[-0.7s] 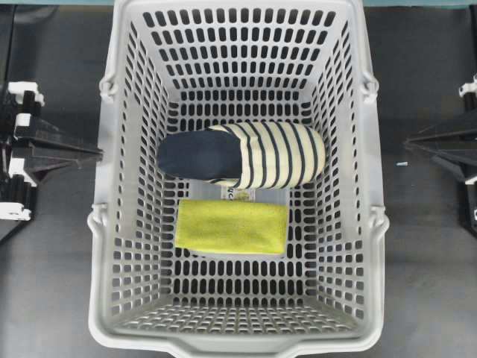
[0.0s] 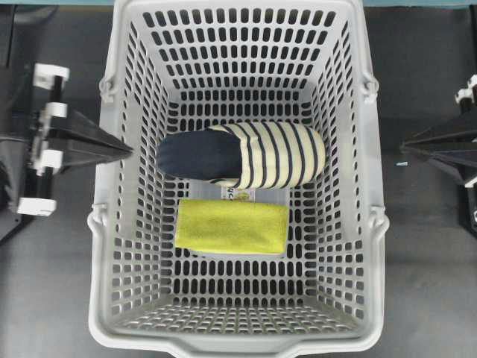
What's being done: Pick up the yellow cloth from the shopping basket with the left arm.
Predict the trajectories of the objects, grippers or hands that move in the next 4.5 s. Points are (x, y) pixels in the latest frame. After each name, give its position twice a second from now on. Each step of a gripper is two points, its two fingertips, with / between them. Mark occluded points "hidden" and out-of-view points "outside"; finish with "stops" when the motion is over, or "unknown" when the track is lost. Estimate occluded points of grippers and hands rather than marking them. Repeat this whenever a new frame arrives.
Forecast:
yellow cloth: (232, 227) (232, 227) (232, 225) (232, 219) (232, 213) (232, 206) (233, 200) (234, 194) (236, 188) (238, 184)
robot's left gripper: (141, 144)/(140, 150) (201, 175)/(200, 185) (259, 185)/(251, 240) (251, 204)/(242, 252) (252, 221)/(250, 233) (261, 190)/(259, 207) (263, 189)/(260, 206) (263, 182)/(260, 199) (263, 180)/(261, 196) (266, 171)/(264, 187)
robot's right gripper: (419, 171)/(418, 160) (414, 189)/(411, 156) (420, 202)/(413, 140) (425, 200)/(417, 139) (424, 196)/(417, 136) stops

